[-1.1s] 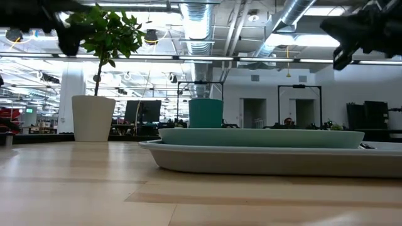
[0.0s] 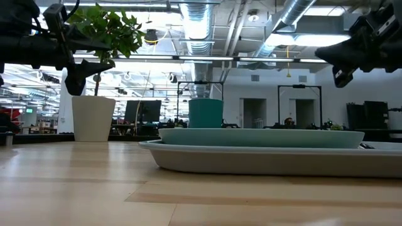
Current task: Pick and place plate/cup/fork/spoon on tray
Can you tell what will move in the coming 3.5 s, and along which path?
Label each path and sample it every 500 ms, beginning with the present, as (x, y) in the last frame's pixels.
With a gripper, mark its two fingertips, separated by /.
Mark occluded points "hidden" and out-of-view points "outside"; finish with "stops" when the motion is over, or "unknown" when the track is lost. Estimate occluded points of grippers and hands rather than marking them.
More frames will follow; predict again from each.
robot's right gripper: (318, 51)/(316, 55) (318, 59)/(316, 62) stops

